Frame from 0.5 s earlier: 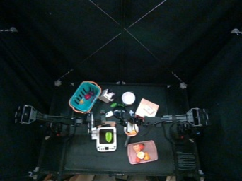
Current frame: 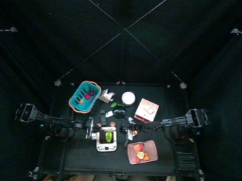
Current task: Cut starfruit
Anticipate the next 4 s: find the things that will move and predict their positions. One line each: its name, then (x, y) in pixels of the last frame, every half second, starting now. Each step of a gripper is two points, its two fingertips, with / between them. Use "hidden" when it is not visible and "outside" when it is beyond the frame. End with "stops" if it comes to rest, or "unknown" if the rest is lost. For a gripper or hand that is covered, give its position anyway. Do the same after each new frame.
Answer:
toy knife: (107, 130) (107, 132) (106, 135) stops
left gripper: (103, 130)/(104, 128) (103, 133)/(103, 131) (102, 136)/(102, 134) stops
right gripper: (115, 129)/(115, 131) (114, 132)/(114, 134) (113, 134)/(113, 136) (113, 134)/(113, 136) stops

